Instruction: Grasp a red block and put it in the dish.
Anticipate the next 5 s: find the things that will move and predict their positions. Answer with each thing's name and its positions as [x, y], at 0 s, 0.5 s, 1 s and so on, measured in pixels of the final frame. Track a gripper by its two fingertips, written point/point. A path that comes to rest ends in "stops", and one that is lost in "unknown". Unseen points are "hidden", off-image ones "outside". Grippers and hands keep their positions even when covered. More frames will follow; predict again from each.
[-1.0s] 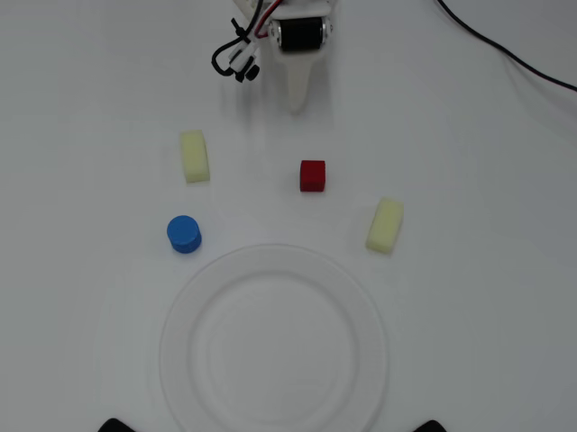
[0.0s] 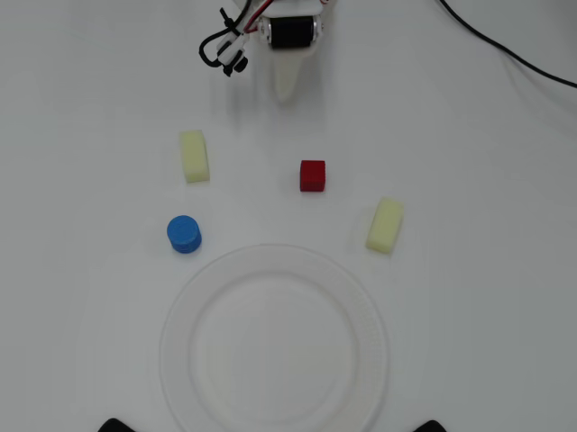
red block: [312, 175] [312, 175] [312, 175] [311, 178] [304, 177] [280, 212] [274, 284] [253, 301] stops
white robot gripper: [283, 102]/[283, 97] [302, 143]/[294, 130] [320, 184]/[304, 162] [322, 196]/[305, 176] [315, 197]/[299, 180] [297, 237]/[279, 213] [288, 308]/[272, 285] [266, 323]/[252, 301] [279, 242]/[261, 222] [293, 162]/[270, 143] [295, 132]/[273, 113]

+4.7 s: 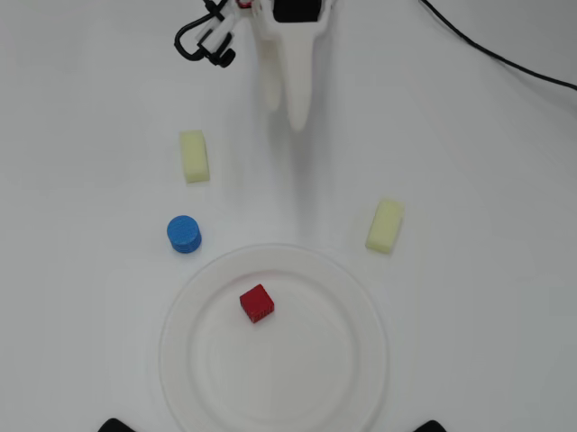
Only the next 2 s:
white robot gripper: [298, 130]/[273, 112] [292, 134]/[273, 113] [285, 134]/[275, 115] [285, 125]/[284, 113] [292, 113]/[291, 108]

